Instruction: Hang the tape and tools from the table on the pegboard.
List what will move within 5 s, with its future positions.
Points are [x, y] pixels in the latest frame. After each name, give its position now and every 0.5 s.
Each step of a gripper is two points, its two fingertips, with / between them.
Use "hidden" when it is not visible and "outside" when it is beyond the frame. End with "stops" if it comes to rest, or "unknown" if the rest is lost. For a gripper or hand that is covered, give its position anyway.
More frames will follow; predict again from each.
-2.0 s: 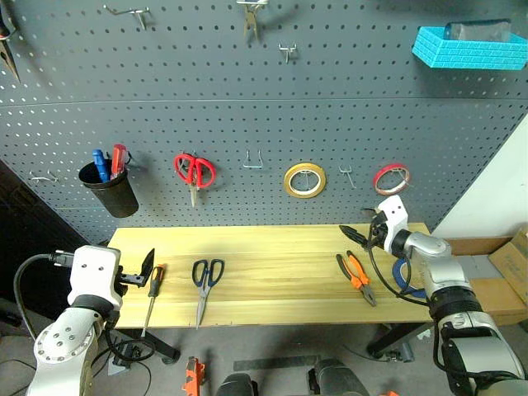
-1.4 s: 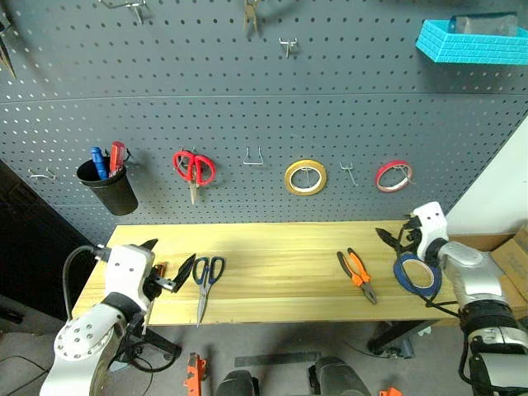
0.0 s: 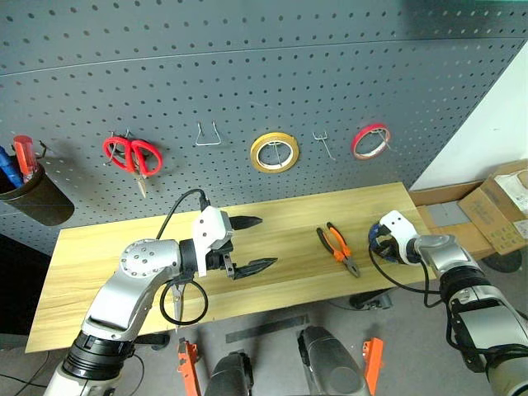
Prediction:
blue tape roll: [391, 241] [398, 220] [345, 177] [331, 154] [329, 154] [329, 153] [320, 148] [321, 147] [324, 147] [325, 148] [331, 148]
orange and black pliers: [339, 250] [342, 249] [342, 249] [344, 249] [341, 248] [341, 248] [337, 245] [337, 244] [337, 236] [329, 221] [310, 218]
orange and black screwdriver: [114, 305] [120, 301] [120, 299] [120, 297] [119, 299] [121, 297] [116, 299] [117, 298] [118, 298] stops
left gripper: [263, 220]/[278, 259] [239, 201]/[262, 239] [225, 196]/[252, 230] [227, 194]/[255, 226] [219, 204]/[243, 239] [205, 228]/[221, 264] [205, 227]/[222, 264] [205, 227]/[222, 262] [198, 225]/[218, 258] [182, 218]/[206, 246] [169, 214]/[198, 241]
right gripper: [376, 247]/[387, 240] [382, 237]/[389, 232] [332, 198]/[340, 198] [319, 172]/[328, 172] [309, 225]/[337, 200] [323, 234]/[354, 223] [328, 251]/[349, 242] [332, 249]/[344, 244] [331, 241]/[343, 236] [324, 226]/[336, 221] [299, 223]/[315, 215]

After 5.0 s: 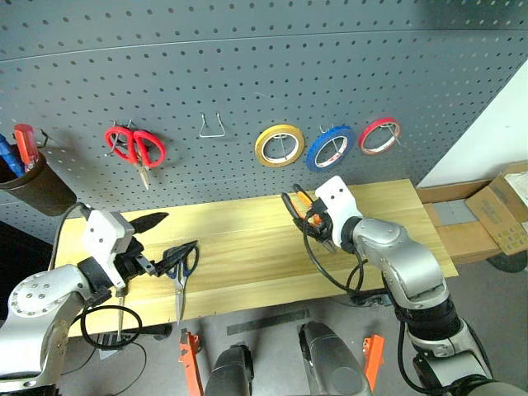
blue tape roll: [331, 148] [329, 148] [326, 147] [324, 145] [329, 146] [339, 148] [349, 149] [353, 150] stops
orange and black pliers: [310, 218] [267, 167] [205, 93] [185, 53] [191, 62] [188, 77] [191, 85] [186, 59] [198, 76] [220, 101] [240, 102]
blue-handled scissors: [181, 278] [181, 276] [178, 277] [176, 277] [179, 273] [185, 268] [192, 264] [194, 263] [194, 263] [194, 263] [198, 259]
orange and black screwdriver: [121, 295] [122, 294] [119, 295] [117, 294] [121, 289] [128, 282] [135, 275] [138, 273] [138, 273] [138, 272] [143, 268]
left gripper: [169, 214]/[198, 241] [136, 200]/[172, 224] [116, 177]/[158, 197] [130, 179]/[169, 198] [133, 178]/[173, 197] [122, 180]/[164, 197] [112, 181]/[158, 196] [114, 172]/[160, 188] [118, 167]/[164, 183] [121, 155]/[167, 172] [127, 153]/[172, 171]
right gripper: [299, 223]/[315, 215] [252, 177]/[272, 169] [186, 105]/[212, 95] [169, 68]/[192, 58] [179, 84]/[202, 77] [179, 98]/[202, 88] [182, 103]/[205, 93] [175, 75]/[202, 62] [182, 87]/[213, 54] [205, 116]/[229, 83] [217, 121]/[257, 97]

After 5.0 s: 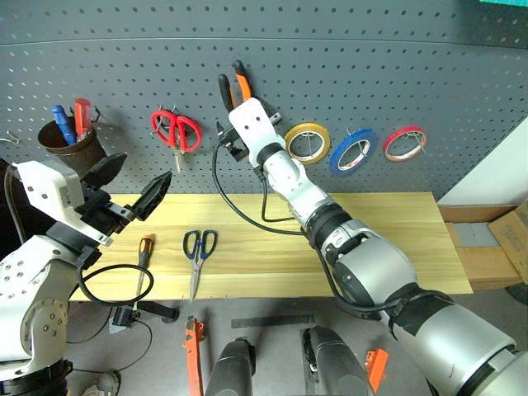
blue-handled scissors: [198, 259] [194, 262] [196, 260] [196, 260] [196, 260] [196, 260] [191, 255] [180, 237] [164, 200] [153, 148] [165, 154]
orange and black screwdriver: [143, 268] [138, 271] [140, 269] [140, 269] [139, 269] [139, 269] [137, 270] stops
left gripper: [127, 153]/[172, 171] [127, 165]/[172, 181] [152, 249]/[196, 252] [175, 264]/[207, 263] [180, 268]/[204, 267] [188, 268]/[199, 268] [187, 265]/[194, 265] [177, 250]/[184, 250] [166, 216]/[173, 217] [157, 171]/[164, 172] [167, 174]/[176, 176]
right gripper: [217, 121]/[257, 97] [210, 180]/[252, 165] [243, 240]/[260, 204] [248, 262]/[262, 224] [248, 265]/[262, 226] [245, 263]/[259, 224] [245, 261]/[260, 223] [240, 255]/[255, 213] [231, 244]/[246, 195] [227, 233]/[243, 181] [228, 229]/[243, 179]

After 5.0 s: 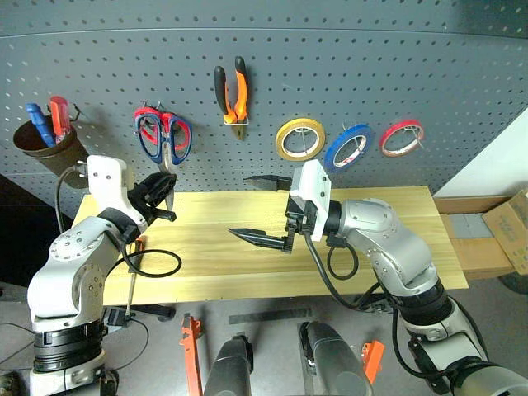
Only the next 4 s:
blue tape roll: [348, 148] [347, 148] [349, 145] [351, 137] stops
orange and black pliers: [233, 98] [232, 97] [230, 94] [224, 83] [214, 82] [219, 81] [229, 80] [229, 80] [220, 81]
blue-handled scissors: [165, 154] [158, 141] [157, 142] [149, 133] [144, 137] [142, 134] [146, 129] [153, 133] [145, 133]
orange and black screwdriver: [134, 271] [133, 271] [132, 271] [126, 268] [127, 260] [63, 202] hidden [4, 111] [10, 111]
left gripper: [167, 174]/[176, 176] [136, 241]/[166, 241] [106, 256]/[134, 255] [116, 257]/[143, 257] [123, 246]/[133, 246] [54, 181]/[68, 181] outside [0, 85]/[10, 82] [0, 66]/[7, 73]
right gripper: [228, 229]/[243, 179] [240, 245]/[257, 206] [208, 234]/[235, 205] [201, 229]/[231, 200] [206, 223]/[234, 192] [205, 231]/[224, 187] [202, 212]/[225, 172] [205, 203]/[229, 164] [208, 204]/[233, 166]

